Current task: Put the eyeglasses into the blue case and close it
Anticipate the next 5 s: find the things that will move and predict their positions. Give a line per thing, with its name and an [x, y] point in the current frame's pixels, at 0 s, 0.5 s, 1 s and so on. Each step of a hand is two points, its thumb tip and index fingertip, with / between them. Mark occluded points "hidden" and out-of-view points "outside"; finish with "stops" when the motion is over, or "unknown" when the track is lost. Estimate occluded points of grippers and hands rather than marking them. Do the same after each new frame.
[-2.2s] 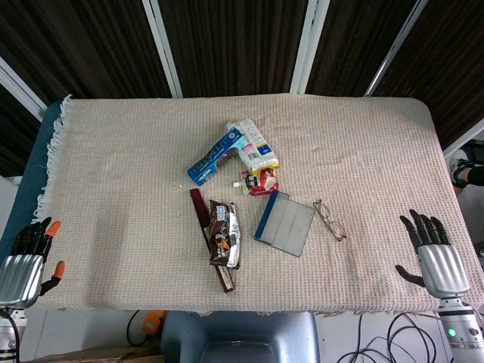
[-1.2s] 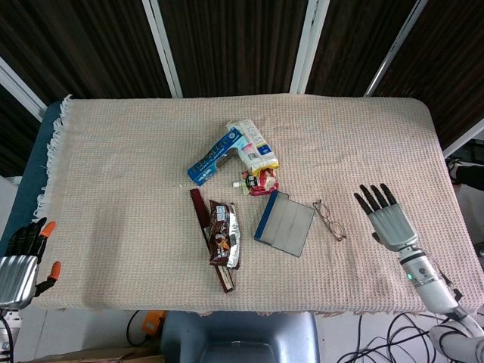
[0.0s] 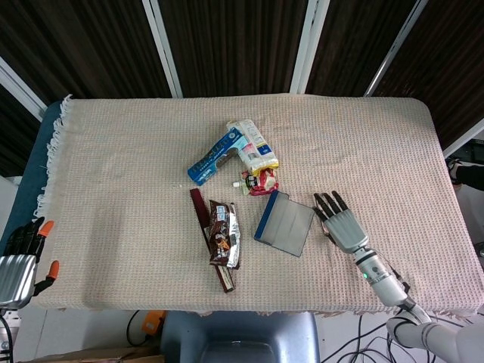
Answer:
eyeglasses: [327, 219] [321, 214] [320, 213] [320, 214] [319, 214] [317, 216] [315, 216] [299, 218] [280, 221] [273, 224] [273, 224]
right robot hand: [327, 234]/[314, 208] [309, 230]/[293, 203] [327, 226]/[312, 199] [328, 217]/[317, 198] [319, 214]/[309, 200] [315, 212]/[307, 202] [313, 212]/[306, 204] [298, 213]/[290, 206] [277, 216]/[269, 209] [267, 219]/[259, 211] [268, 219]/[256, 206]

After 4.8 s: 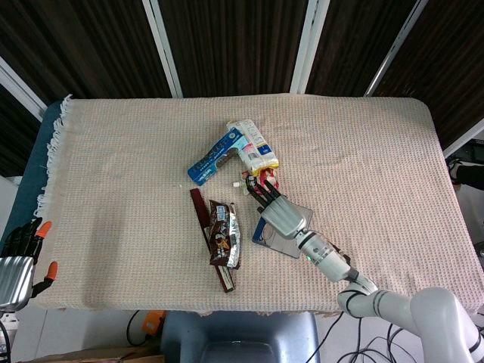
eyeglasses: [273, 224] [273, 224] [273, 224] [272, 224] [269, 223] [262, 221] [256, 220] [256, 220] [263, 223] [284, 234] [287, 238]
blue glasses case: [282, 225] [282, 225] [282, 225] [281, 225] [278, 224] [270, 222] [263, 219] [262, 219] [270, 222] [290, 234] [291, 239]
right robot hand: [267, 219]/[258, 209] [275, 222]/[259, 205] [296, 232]/[280, 214] [306, 237]/[293, 223] [301, 238]/[288, 224] [294, 234]/[281, 220] [285, 228]/[272, 213] [282, 227]/[266, 211] [290, 231]/[276, 217] [309, 244]/[296, 231] [308, 249]/[296, 237]

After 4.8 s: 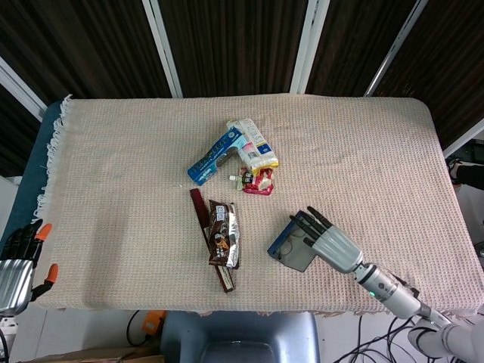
eyeglasses: [293, 240] [278, 234] [274, 230] [272, 225] hidden hidden hidden hidden hidden hidden hidden
blue glasses case: [298, 241] [281, 235] [277, 228] [274, 225] [271, 222] stops
right robot hand: [317, 252]/[304, 240] [296, 246]/[283, 234] [290, 238]/[277, 225] [283, 229]/[270, 217] [275, 222]/[262, 210] [272, 220]/[255, 201] [283, 228]/[261, 201] [288, 235]/[267, 209] [286, 235]/[267, 211] [292, 233]/[273, 206] [329, 249]/[316, 214]

